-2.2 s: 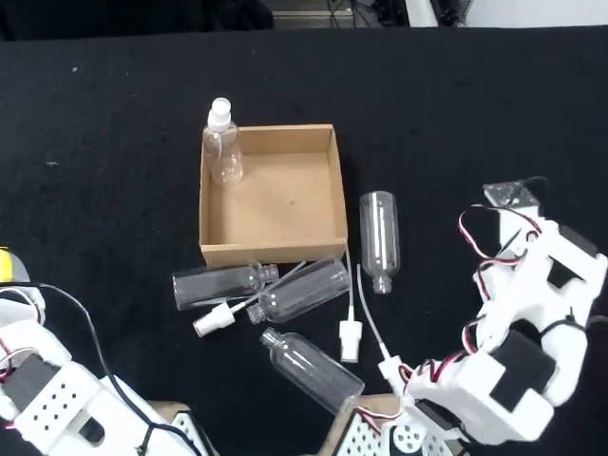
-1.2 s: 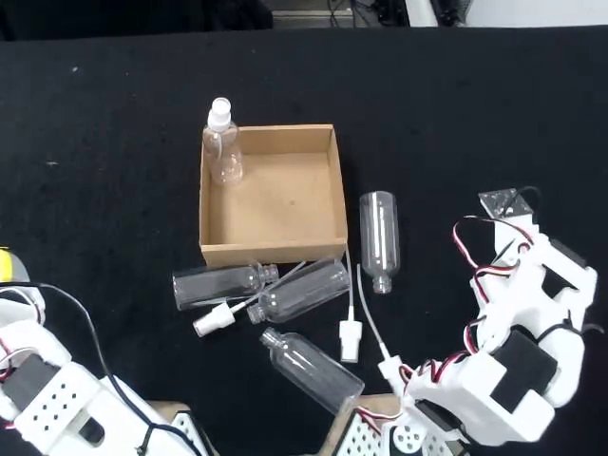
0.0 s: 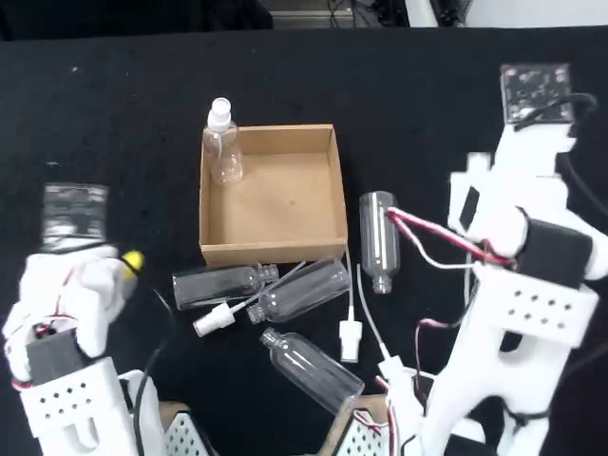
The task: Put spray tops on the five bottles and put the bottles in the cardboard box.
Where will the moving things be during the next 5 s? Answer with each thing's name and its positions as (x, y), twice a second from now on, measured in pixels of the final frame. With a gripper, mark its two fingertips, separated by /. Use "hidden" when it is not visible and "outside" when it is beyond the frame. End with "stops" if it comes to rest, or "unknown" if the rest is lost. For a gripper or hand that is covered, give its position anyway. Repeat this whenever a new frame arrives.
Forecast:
clear plastic bottle: (223, 285) (223, 285) (223, 285) (223, 285) (223, 285) (223, 285) (225, 285) (226, 285) (230, 286) (230, 284) (207, 292)
white spray top with tube: (474, 211) (441, 190) (433, 204) (432, 205) stops
clear plastic bottle: (301, 292) (301, 292) (301, 292) (301, 292) (301, 292) (301, 292) (301, 292) (302, 293) (302, 294) (308, 309) (309, 313)
white spray top with tube: (350, 319) (350, 319) (350, 319) (350, 319) (350, 319) (350, 319) (350, 319) (350, 319) (350, 319) (361, 321) (363, 321)
left gripper: (129, 253)/(140, 255) (189, 303)/(199, 310) (218, 290)/(232, 299) (217, 296)/(238, 314) (195, 293)/(221, 327) (186, 283)/(209, 331) (189, 277)/(212, 321) (194, 276)/(215, 322) (197, 276)/(216, 329) (198, 274)/(211, 313) (175, 283)/(188, 319)
right gripper: (458, 179)/(494, 179) (427, 147)/(468, 152) (419, 164)/(459, 167) (417, 166)/(457, 169) (417, 166)/(457, 169) (417, 166)/(457, 169) (415, 169)/(454, 172) stops

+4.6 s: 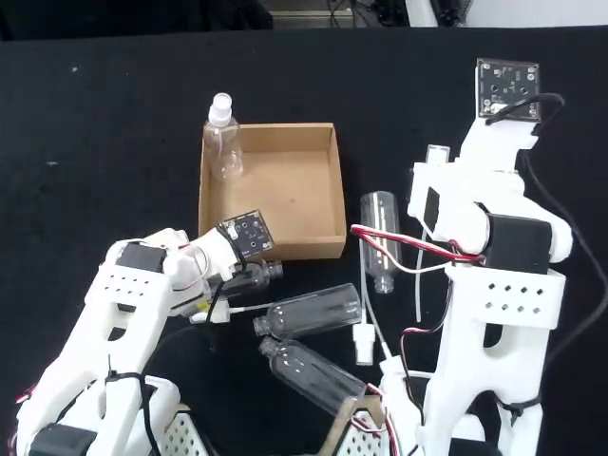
clear plastic bottle: (230, 283) (201, 294) (172, 304) (108, 301) (69, 298) (65, 302) (61, 301) (61, 300) (62, 296) (55, 280) (83, 226)
white spray top with tube: (429, 209) (429, 209) (429, 209) (407, 214) (375, 223) (362, 228) (361, 230) (361, 230) (363, 218) (367, 187) (356, 152)
clear plastic bottle: (313, 376) (312, 380) (310, 383) (310, 385) (310, 385) (310, 385) (310, 385) (310, 385) (310, 385) (310, 385) (306, 388)
white spray top with tube: (237, 309) (238, 319) (240, 329) stops
left gripper: (198, 274)/(210, 309) (170, 285)/(183, 321) (141, 297)/(156, 334) (76, 298)/(97, 336) (33, 295)/(59, 333) (49, 284)/(78, 321) (64, 275)/(94, 312) (70, 273)/(99, 312) (68, 268)/(99, 305) (48, 253)/(85, 282) (64, 203)/(115, 214)
right gripper: (414, 169)/(453, 173) (414, 169)/(453, 173) (414, 169)/(453, 173) (390, 176)/(428, 177) (356, 189)/(393, 186) (342, 198)/(378, 192) (340, 199)/(376, 194) (340, 199)/(376, 194) (342, 184)/(380, 180) (348, 144)/(389, 145) (335, 113)/(384, 109)

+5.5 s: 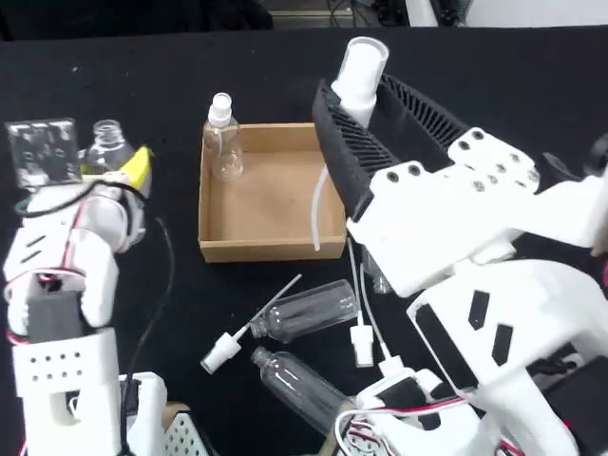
clear plastic bottle: (110, 171) (157, 188) (183, 196) (185, 190) stops
white spray top with tube: (346, 117) (329, 76) (260, 65) (235, 57) (229, 59) (224, 60) (221, 69) (216, 99) (211, 128) (211, 122) (211, 122)
left gripper: (79, 154)/(146, 146) (131, 165)/(191, 168) (161, 171)/(218, 180) (162, 163)/(221, 172) stops
right gripper: (322, 81)/(380, 73) (312, 36)/(363, 36) (244, 30)/(292, 27) (219, 21)/(268, 21) (212, 23)/(261, 21) (207, 29)/(257, 25) (206, 41)/(255, 37) (200, 75)/(250, 66) (193, 109)/(245, 93) (194, 101)/(249, 86) (193, 101)/(249, 85)

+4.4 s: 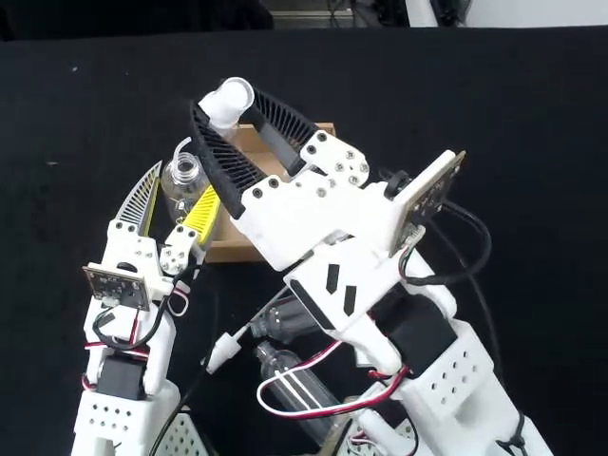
white spray top with tube: (211, 122) (211, 122) (211, 122) (209, 128) (207, 135) (205, 136) (201, 140) (195, 156) (187, 160) stops
right gripper: (194, 102)/(249, 86) (193, 101)/(249, 86) (193, 100)/(249, 85) (190, 108)/(243, 90) (188, 115)/(239, 96) (186, 118)/(237, 98) (183, 121)/(233, 102) (173, 140)/(217, 121) (162, 147)/(201, 127) (179, 134)/(209, 118) (202, 118)/(223, 106)

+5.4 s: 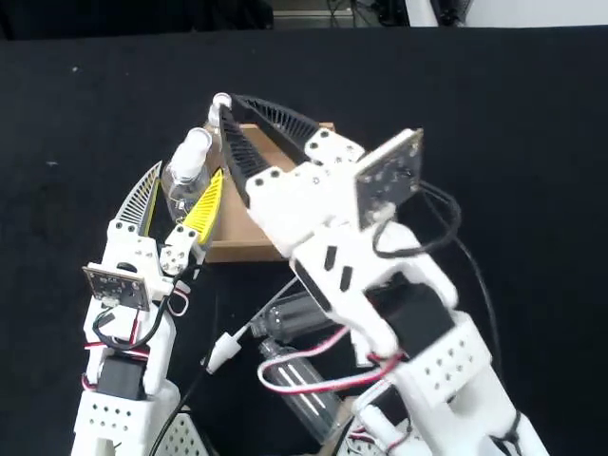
clear plastic bottle: (185, 189) (185, 189) (185, 189) (185, 189) (185, 189) (185, 189) (185, 189) (185, 189) (186, 189) (180, 186) (147, 173)
white spray top with tube: (188, 164) (188, 164) (188, 164) (188, 165) (185, 170) (185, 168) (186, 167) (187, 166) (188, 166) (181, 165) (141, 158)
left gripper: (161, 162)/(221, 169) (161, 162)/(221, 169) (161, 162)/(221, 169) (161, 162)/(221, 169) (161, 162)/(221, 169) (161, 162)/(221, 169) (161, 162)/(221, 169) (161, 162)/(221, 169) (162, 162)/(222, 169) (155, 160)/(215, 166) (117, 154)/(179, 150)
right gripper: (221, 105)/(234, 96) (218, 102)/(230, 94) (215, 100)/(227, 93) (205, 102)/(217, 94) (172, 118)/(183, 110) (179, 116)/(190, 107) (279, 144)/(290, 140) (359, 167)/(369, 167) (355, 171)/(363, 171) stops

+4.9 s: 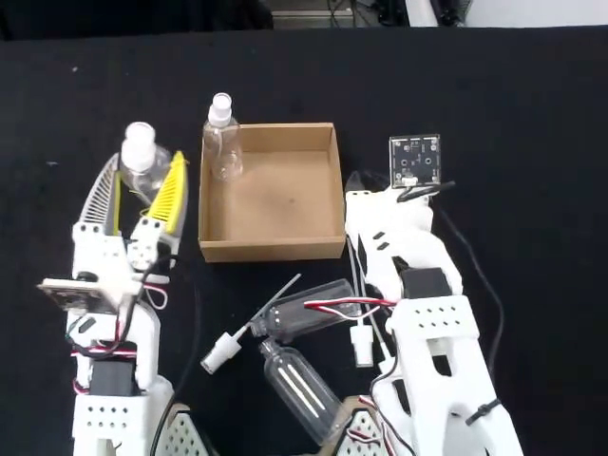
clear plastic bottle: (148, 174) (143, 171) (151, 158) (153, 162) (183, 162) (185, 158) (183, 165) (185, 170) (195, 170) (206, 174) (214, 175)
white spray top with tube: (143, 159) (136, 154) (146, 127) (149, 131) (179, 131) (180, 126) (179, 135) (179, 143) (189, 144) (203, 144) (211, 144)
left gripper: (118, 154)/(181, 151) (113, 153)/(173, 148) (126, 132)/(181, 128) (131, 138)/(183, 132) (162, 138)/(213, 135) (164, 132)/(214, 129) (162, 139)/(212, 137) (163, 145)/(215, 143) (172, 144)/(226, 144) (186, 145)/(237, 147) (193, 145)/(241, 146)

